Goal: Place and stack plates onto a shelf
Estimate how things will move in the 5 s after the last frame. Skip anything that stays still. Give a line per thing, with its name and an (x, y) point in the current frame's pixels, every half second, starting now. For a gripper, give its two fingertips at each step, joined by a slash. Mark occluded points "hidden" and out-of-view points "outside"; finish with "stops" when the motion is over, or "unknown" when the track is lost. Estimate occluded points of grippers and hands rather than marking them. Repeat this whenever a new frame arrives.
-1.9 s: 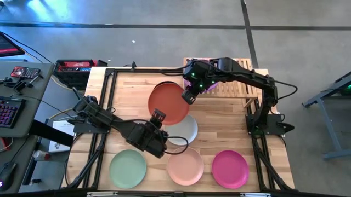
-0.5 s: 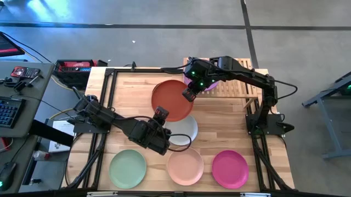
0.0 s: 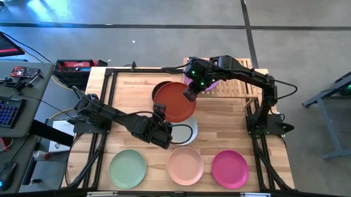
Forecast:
red-orange plate: (175, 102) (182, 91) (190, 80) (199, 68) (201, 66) (202, 66) (204, 67) (204, 68) (203, 69) (202, 70) (202, 73)
robot's left gripper: (164, 114)/(163, 117) (164, 109)/(164, 113) (160, 99)/(161, 102) (159, 95)/(160, 99) (157, 87)/(158, 90) (156, 84)/(158, 87) stops
robot's right gripper: (190, 89)/(190, 89) (196, 81)/(196, 81) (201, 70)/(201, 70) (214, 57)/(214, 57) (215, 58)/(215, 58) (216, 58)/(216, 58) (218, 57)/(218, 57) (218, 58)/(218, 58) (215, 59)/(215, 59) stops

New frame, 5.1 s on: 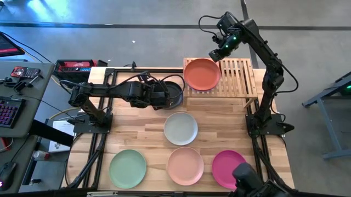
robot's left gripper: (156, 83)/(158, 86) (153, 86)/(155, 89) (144, 89)/(145, 93) (136, 90)/(137, 93) (142, 100)/(143, 103) (148, 103)/(149, 107) stops
robot's right gripper: (214, 60)/(216, 59) (212, 67)/(213, 66) (209, 86)/(211, 84) (199, 123)/(201, 121) (200, 155)/(203, 153) (210, 175)/(213, 174) (213, 180)/(216, 179) (214, 181)/(217, 180) (215, 182)/(218, 181) (219, 183)/(221, 182) (217, 181)/(218, 181)

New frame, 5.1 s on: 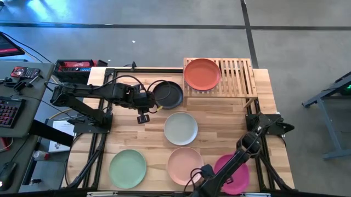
magenta plate: (231, 174) (222, 166) (216, 140) (210, 113) (204, 89) (201, 79) (198, 70) (197, 69) (199, 64) (212, 64) (210, 67)
robot's left gripper: (149, 103)/(149, 107) (149, 103)/(149, 107) (149, 103)/(149, 107) (149, 103)/(149, 107) (150, 103)/(150, 106) (149, 98)/(150, 101) (148, 94)/(149, 97) (147, 93)/(149, 95) stops
robot's right gripper: (217, 181)/(217, 181) (207, 170)/(207, 170) (196, 154)/(196, 154) (192, 131)/(192, 131) (198, 101)/(198, 101) (202, 81)/(202, 81) (201, 79)/(201, 79) (199, 82)/(199, 82) (202, 78)/(202, 78) (213, 78)/(213, 78) (207, 85)/(207, 85)

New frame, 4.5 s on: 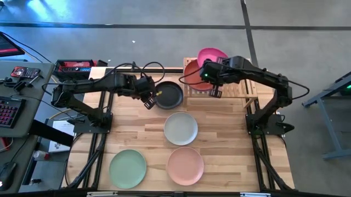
magenta plate: (213, 64) (210, 67) (206, 70) stops
robot's left gripper: (147, 92)/(149, 95) (147, 91)/(149, 93) (147, 91)/(149, 93) (147, 91)/(149, 93) (147, 91)/(149, 93) (147, 91)/(149, 93) (150, 98)/(152, 101) (153, 103)/(154, 107) (158, 106)/(157, 109) stops
robot's right gripper: (213, 79)/(213, 79) (207, 85)/(207, 85) (207, 86)/(207, 86) (207, 86)/(207, 86) (209, 85)/(209, 80) (207, 88)/(207, 82) (204, 80)/(205, 74) (206, 78)/(208, 73) stops

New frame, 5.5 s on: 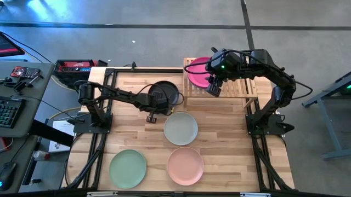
black plate: (163, 95) (159, 96) (162, 104) (165, 113) (165, 118) (167, 117) (168, 117) (169, 115) (171, 120) (171, 116) (171, 112)
robot's left gripper: (158, 108)/(158, 108) (152, 110)/(152, 110) (150, 116)/(150, 116) (152, 123)/(152, 123) (152, 126)/(151, 126) (153, 126)/(152, 126) (154, 125)/(154, 125) (155, 123)/(155, 123) (156, 124)/(154, 126) (155, 117)/(154, 120) (152, 112)/(152, 115)
robot's right gripper: (206, 78)/(208, 73) (205, 79)/(208, 75) (194, 93)/(198, 90) (188, 106)/(192, 104) (185, 114)/(190, 111) (185, 112)/(190, 110) (187, 111)/(187, 111) (187, 111)/(187, 111) (188, 112)/(188, 112) (188, 108)/(188, 108) (188, 104)/(188, 104)

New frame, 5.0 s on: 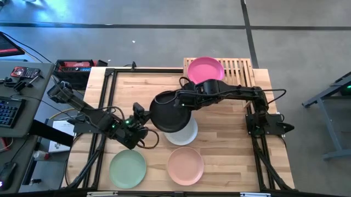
black plate: (171, 112) (173, 112) (178, 108) (197, 90) (217, 71) (234, 66) (247, 69) (244, 72) (242, 76) stops
robot's left gripper: (152, 112)/(152, 115) (151, 111)/(150, 114) (149, 109)/(149, 113) (148, 98)/(148, 102) (145, 88)/(146, 91) (141, 80)/(143, 84) stops
robot's right gripper: (188, 104)/(188, 104) (189, 103)/(189, 103) (193, 98)/(193, 98) (209, 71)/(209, 71) (230, 56)/(230, 56) (256, 68)/(256, 68) (263, 78)/(263, 78) (257, 87)/(257, 87) (254, 88)/(254, 88) (255, 86)/(255, 86) (254, 84)/(256, 87)

